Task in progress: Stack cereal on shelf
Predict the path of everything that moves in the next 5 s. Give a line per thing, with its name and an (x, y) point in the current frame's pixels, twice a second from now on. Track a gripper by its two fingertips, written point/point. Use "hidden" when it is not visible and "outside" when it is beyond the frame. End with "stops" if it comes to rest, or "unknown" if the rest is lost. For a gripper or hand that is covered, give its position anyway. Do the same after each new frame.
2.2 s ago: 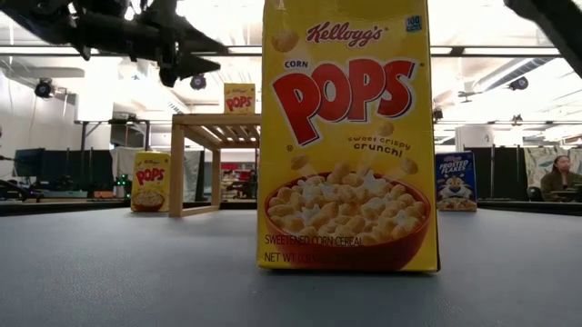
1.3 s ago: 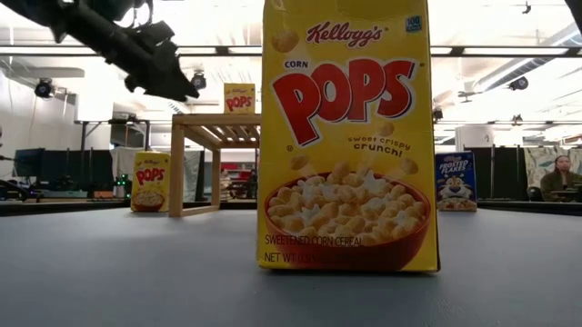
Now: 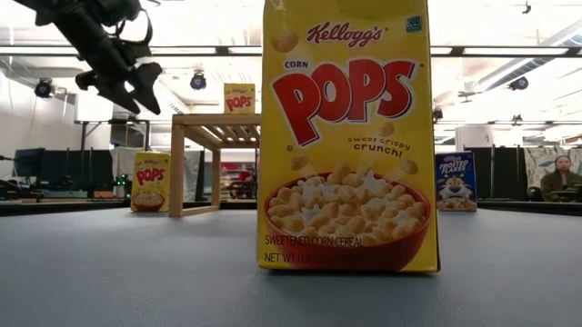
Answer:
yellow Corn Pops box: (150, 182) (150, 182) (150, 182) (150, 182) (150, 182) (150, 182) (150, 182) (148, 176) (144, 150) (161, 75) (200, 45)
robot's left gripper: (140, 112)/(157, 113) (141, 130)/(156, 135) (148, 134)/(162, 138) (148, 129)/(157, 131) (145, 138)/(152, 142) (155, 143)/(157, 146) (152, 157)/(152, 161) (149, 161)/(149, 163) (144, 131)/(145, 131) (161, 50)/(162, 46) (192, 35)/(190, 28)

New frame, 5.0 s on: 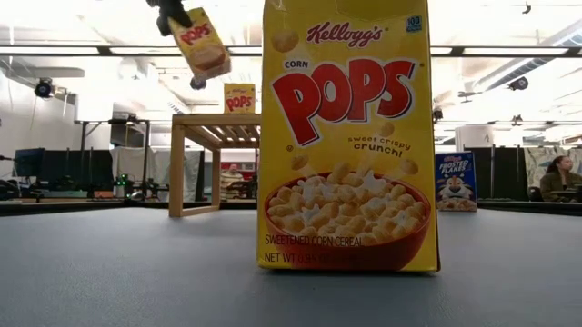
yellow Corn Pops box: (200, 45) (216, 61) (232, 78) (240, 88) (236, 87) (231, 86) (233, 91) stops
robot's left gripper: (192, 35)/(190, 28) (219, 70)/(217, 64) (236, 73)/(234, 69) (238, 76)/(236, 72) (225, 75)/(223, 70) (229, 77)/(227, 72) (232, 81)/(229, 74) (231, 67)/(229, 61) (210, 16)/(210, 8) outside (169, 3)/outside
robot's right gripper: (345, 9)/(343, 17) (345, 9)/(344, 18) (345, 10)/(344, 19) (346, 10)/(344, 19) (346, 17)/(344, 25) (345, 17)/(343, 25) (345, 17)/(343, 25) (345, 17)/(343, 25) (344, 17)/(342, 24) (344, 18)/(342, 25) (349, 26)/(347, 34)

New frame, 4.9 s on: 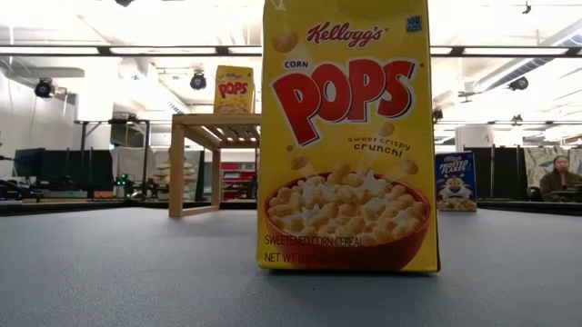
robot's left gripper: outside (175, 35)/(174, 23) (181, 56)/(179, 42) (183, 65)/(180, 50) (182, 48)/(176, 33) (174, 64)/(166, 48) (174, 70)/(167, 54) (177, 82)/(171, 66) (179, 89)/(174, 74) (182, 100)/(176, 84) (183, 100)/(178, 84)
robot's right gripper: (346, 23)/(344, 31) (352, 27)/(346, 36) outside/(363, 16) outside/(406, 15) (461, 38)/(402, 82) (502, 3)/(422, 68) (446, 74)/(397, 103) (444, 69)/(393, 101) (432, 77)/(378, 115) (393, 65)/(344, 114) (335, 130)/(313, 156)

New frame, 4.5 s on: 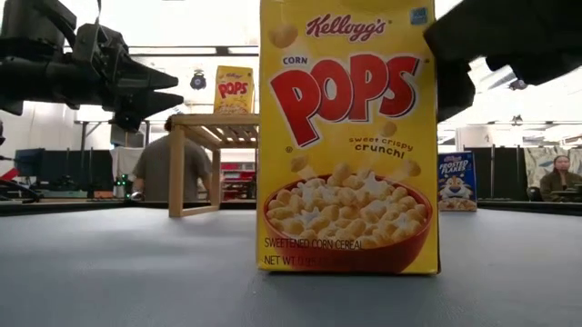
yellow Corn Pops box: (348, 129) (349, 129) (350, 128) (339, 114) (308, 58) (277, 2) (258, 11) (227, 47) (228, 64) (228, 77) (226, 79)
robot's left gripper: (182, 100)/(176, 84) (183, 100)/(178, 84) (183, 94)/(175, 76) (183, 95)/(176, 78) (184, 97)/(176, 79) (184, 85)/(177, 68) (182, 103)/(183, 91) (176, 89)/(177, 79) (171, 68)/(171, 56) (171, 71)/(172, 59) (173, 78)/(174, 67)
robot's right gripper: (393, 65)/(344, 114) (335, 130)/(313, 156) (296, 136)/(284, 151) (281, 118)/(274, 131) (270, 25)/(264, 40) outside outside (217, 48)/(222, 52) (217, 68)/(221, 71) (219, 83)/(222, 86) (216, 79)/(218, 83)

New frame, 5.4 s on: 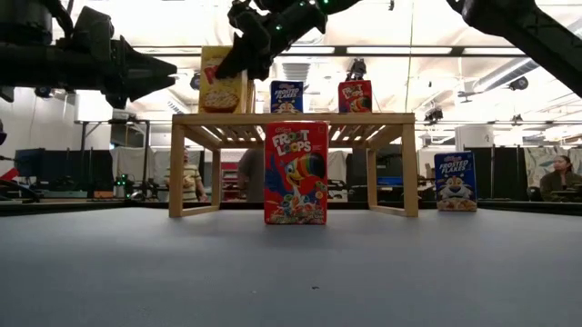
robot's right gripper: (215, 78)/(219, 84) (217, 68)/(223, 75) (233, 66)/(236, 74) (282, 36)/(283, 47) (343, 11)/(341, 27) (417, 55)/(421, 60) (442, 92)/(453, 91) (448, 113)/(466, 110) (434, 142)/(451, 136) (441, 157)/(451, 150) (436, 161)/(447, 157)

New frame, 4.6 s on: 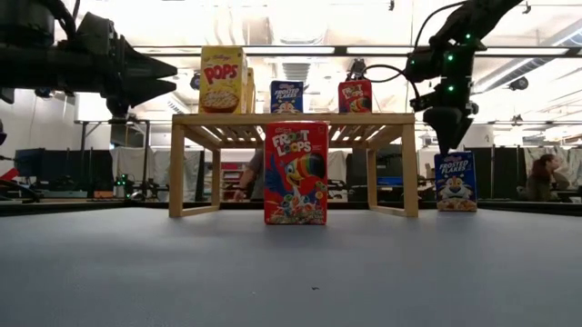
blue Frosted Flakes box: (456, 182) (456, 182) (456, 182) (456, 182) (456, 182) (457, 180) (460, 173) (457, 148) (442, 112) (414, 78) (378, 53)
robot's right gripper: (439, 156)/(449, 150) (437, 163)/(447, 159) (438, 173)/(450, 168) (436, 165)/(448, 161) (436, 166)/(449, 162) (442, 165)/(450, 163) (443, 163)/(450, 161) (443, 136)/(451, 136) (438, 96)/(445, 100) (417, 57)/(422, 67) (378, 29)/(380, 41)

